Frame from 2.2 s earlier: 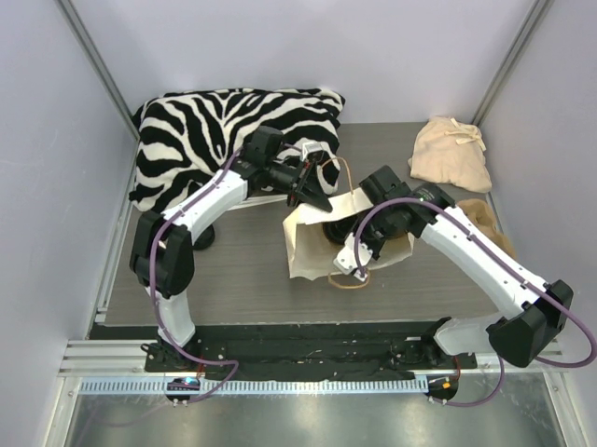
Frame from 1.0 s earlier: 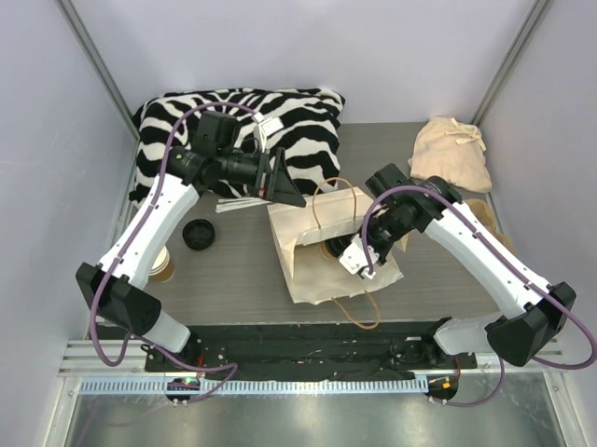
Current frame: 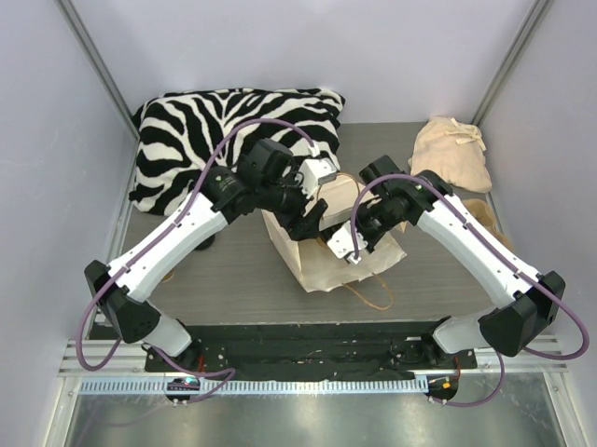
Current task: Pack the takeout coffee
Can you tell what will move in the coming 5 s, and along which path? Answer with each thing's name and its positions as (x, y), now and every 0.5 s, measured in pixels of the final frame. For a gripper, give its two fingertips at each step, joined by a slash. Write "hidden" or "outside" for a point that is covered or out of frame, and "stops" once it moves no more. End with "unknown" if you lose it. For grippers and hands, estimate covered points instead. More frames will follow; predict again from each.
paper bag with handles: (333, 235) (334, 231) (340, 231) (349, 233) (351, 235) (344, 235) (321, 219) (316, 208) (317, 201) (319, 198) (320, 197)
brown coffee cup with black lid: (334, 235) (333, 232) (333, 232) (334, 236) (335, 238) (337, 235) (339, 206) (340, 147) (309, 155) (267, 203) (234, 248)
robot's left gripper: (306, 213)/(319, 235) (310, 224)/(314, 231) (315, 213)/(315, 213) (323, 222)/(324, 222) (324, 227)/(324, 228) (315, 228)/(316, 229) (294, 202)/(294, 202) (292, 185)/(293, 185) (282, 160)/(303, 166) (191, 120)/(219, 117) (164, 184)/(193, 179)
robot's right gripper: (346, 238)/(345, 237) (345, 236)/(345, 236) (347, 232)/(347, 231) (350, 246)/(350, 245) (350, 246)/(350, 246) (351, 243)/(351, 243) (356, 221)/(355, 220) (353, 167)/(353, 167) (333, 169)/(333, 168) (284, 220)/(284, 219) (240, 267)/(239, 267)

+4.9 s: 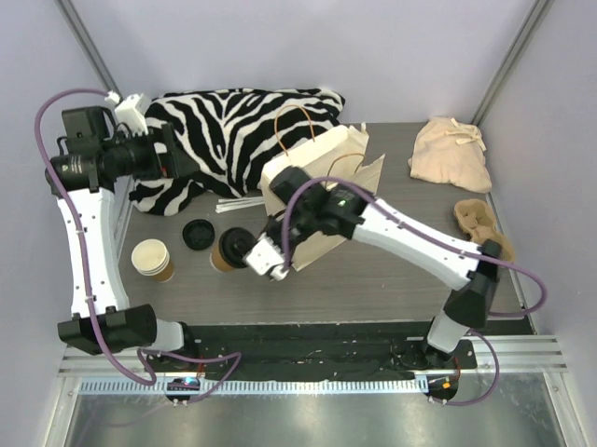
paper bag with handles: (320, 197) (320, 197) (320, 197) (320, 197) (320, 197) (320, 197) (318, 199) (313, 203) (313, 205) (314, 207) (323, 193)
robot's left gripper: (169, 166)/(198, 164) (165, 197)/(193, 191) (168, 203)/(195, 198) (172, 204)/(196, 200) (181, 201)/(202, 200) (182, 194)/(204, 193) (193, 200)/(216, 200) (197, 199)/(220, 200) (198, 200)/(221, 200) (198, 204)/(222, 206) (211, 208)/(235, 221)
robot's right gripper: (251, 256)/(251, 256) (235, 269)/(235, 269) (244, 267)/(238, 259) (230, 249)/(217, 222) (280, 78)/(308, 38) (342, 105)/(363, 74) (340, 160)/(343, 127) (332, 166)/(329, 132) (317, 176)/(309, 142) (316, 162)/(315, 161) (342, 155)/(342, 155)

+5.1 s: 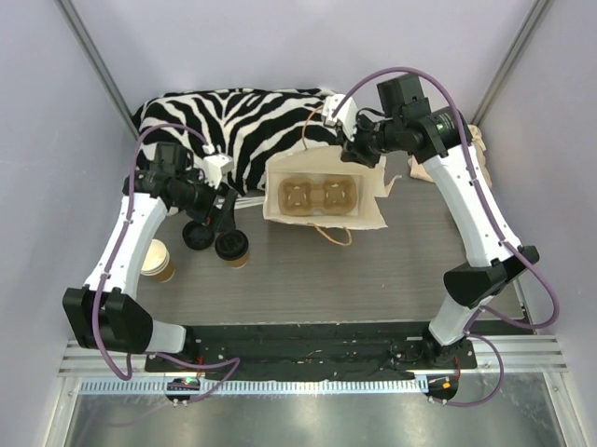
paper bag with handles: (326, 189) (322, 194) (321, 200) (321, 201) (321, 202) (315, 205) (310, 207) (304, 220) (296, 239) (292, 254) (288, 263)
brown coffee cup with black lid: (232, 248) (232, 248) (232, 248) (232, 248) (232, 249) (234, 212) (251, 172) (284, 201) (282, 239) (282, 259) (291, 261)
brown cardboard cup carrier: (318, 196) (316, 209) (316, 218) (318, 220) (319, 221) (314, 222) (307, 226) (299, 237) (291, 251) (287, 259) (286, 259)
robot's left gripper: (212, 212)/(236, 227) (225, 222)/(244, 244) (225, 228)/(243, 250) (226, 234)/(241, 254) (225, 233)/(240, 252) (223, 207)/(239, 223) (222, 143)/(244, 165) (278, 187)/(288, 217) (286, 223)/(288, 253) (282, 246)/(279, 275) (290, 253)/(286, 280)
robot's right gripper: (342, 157)/(342, 157) (340, 164)/(341, 164) (340, 168)/(340, 168) (340, 170)/(340, 170) (340, 171)/(340, 171) (335, 173)/(335, 173) (334, 177)/(334, 176) (324, 184)/(324, 184) (315, 208)/(316, 207) (310, 216)/(311, 216) (306, 222)/(306, 222)

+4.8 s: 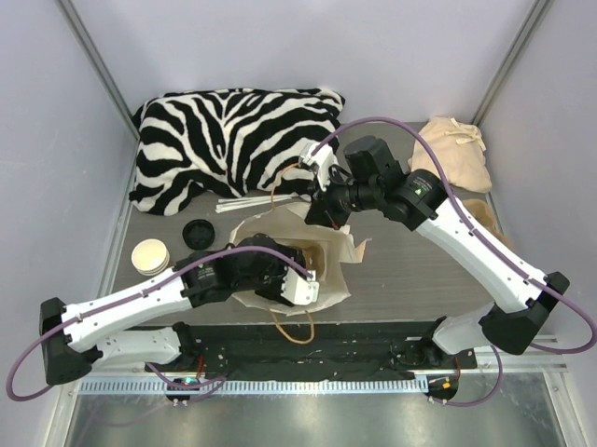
paper bag with handles: (292, 259) (290, 263) (295, 262) (298, 257) (296, 255) (295, 257) (296, 256) (295, 250) (293, 243) stops
brown coffee cup with black lid: (287, 261) (294, 259) (299, 257) (302, 254) (303, 251) (305, 253) hidden hidden hidden hidden hidden
robot's left gripper: (289, 252)/(285, 279) (294, 250)/(291, 276) (301, 245)/(299, 271) (301, 246)/(298, 273) (309, 239)/(306, 267) (310, 247)/(305, 273) (310, 248)/(305, 273) (311, 243)/(307, 269) (316, 240)/(312, 265) (316, 237)/(313, 262) (310, 236)/(308, 267)

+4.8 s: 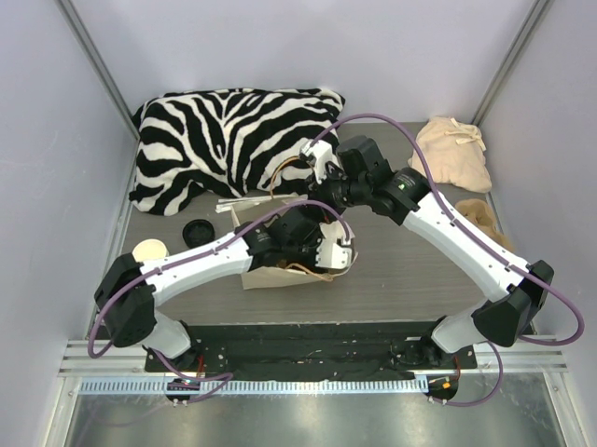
paper bag with handles: (290, 242) (290, 241) (291, 241) (292, 243) (291, 246) (289, 255) (287, 248) (312, 216) (323, 203) stops
brown coffee cup with black lid: hidden (315, 261) (316, 262) (317, 264) (314, 260) (309, 254) (309, 248) (312, 235) hidden hidden hidden
brown cardboard cup carrier: (291, 256) (292, 260) (293, 264) (293, 266) (291, 260) (288, 249) (286, 243) hidden hidden hidden hidden
robot's left gripper: (312, 237)/(310, 265) (305, 235)/(303, 271) (302, 233)/(301, 269) (301, 240)/(300, 277) (299, 240)/(299, 279) (290, 243)/(289, 284) (295, 230)/(297, 271) (293, 196)/(305, 237) (290, 156)/(313, 192) (295, 143)/(324, 170) (286, 105)/(325, 120)
robot's right gripper: (305, 215)/(305, 214) (306, 211)/(306, 211) (307, 210)/(307, 209) (308, 209)/(308, 209) (310, 212)/(311, 212) (310, 217)/(310, 217) (312, 215)/(312, 215) (334, 191)/(334, 191) (357, 173)/(358, 173) stops

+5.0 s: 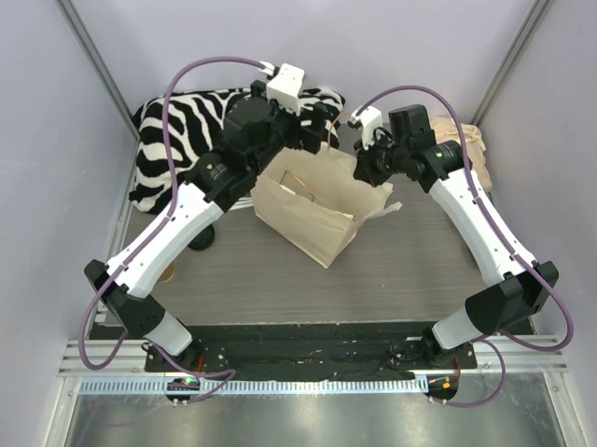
paper bag with handles: (322, 203) (342, 199) (379, 188) (402, 181) stops
white wrapped straw: (255, 200) (255, 200) (255, 200) (255, 200) (255, 200) (255, 200) (254, 202) (250, 225) (271, 187) (289, 122) (292, 101)
robot's left gripper: (286, 105)/(324, 120) (254, 100)/(293, 109) (237, 133)/(273, 140) (234, 175)/(261, 185) (237, 198)/(250, 210) (243, 207)/(251, 217) (243, 205)/(250, 214) (242, 232)/(243, 233) (264, 200)/(264, 200) (286, 134)/(286, 134) (292, 121)/(292, 121)
robot's right gripper: (358, 175)/(358, 174) (387, 173)/(387, 172) (434, 170)/(434, 170) (439, 164)/(442, 163) (431, 155)/(453, 149) (431, 130)/(465, 122) (429, 130)/(464, 122) (426, 124)/(460, 118) (413, 84)/(442, 80) (329, 74)/(346, 66) (296, 84)/(310, 80)

